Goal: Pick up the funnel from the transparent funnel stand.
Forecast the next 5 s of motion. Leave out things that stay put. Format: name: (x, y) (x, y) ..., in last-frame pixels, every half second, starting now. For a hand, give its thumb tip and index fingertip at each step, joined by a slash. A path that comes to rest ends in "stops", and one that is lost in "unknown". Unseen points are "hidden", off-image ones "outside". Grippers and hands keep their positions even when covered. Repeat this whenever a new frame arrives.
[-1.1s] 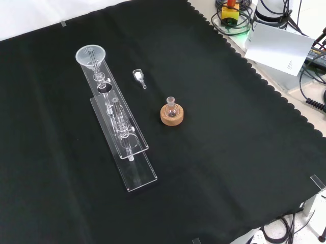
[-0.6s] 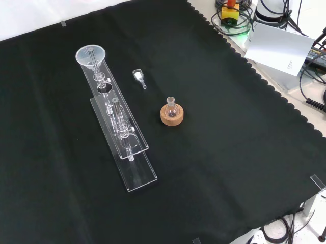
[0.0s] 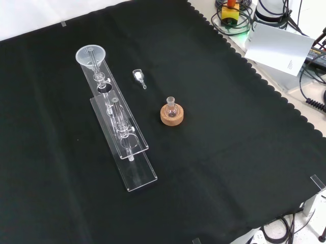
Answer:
white five-fingered robot hand: outside outside outside outside (106, 21)/(64, 9) (106, 37)/(61, 29) (108, 47)/(62, 44) (112, 52)/(67, 52) (112, 55)/(66, 55) (111, 57)/(65, 58) (112, 59)/(66, 62)

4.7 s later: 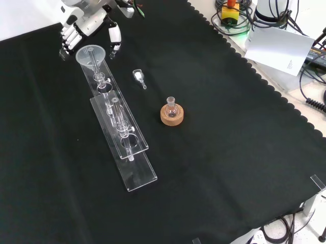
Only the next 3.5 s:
translucent plastic funnel: (91, 58) (91, 58) (91, 58) (92, 57) (92, 51) (92, 45) (93, 36) (95, 24)
white five-fingered robot hand: (111, 57)/(64, 58) (113, 61)/(67, 64) (113, 61)/(68, 64) (112, 59)/(68, 62) (111, 54)/(68, 56) (110, 49)/(68, 51) (111, 41)/(69, 41) (112, 30)/(70, 28)

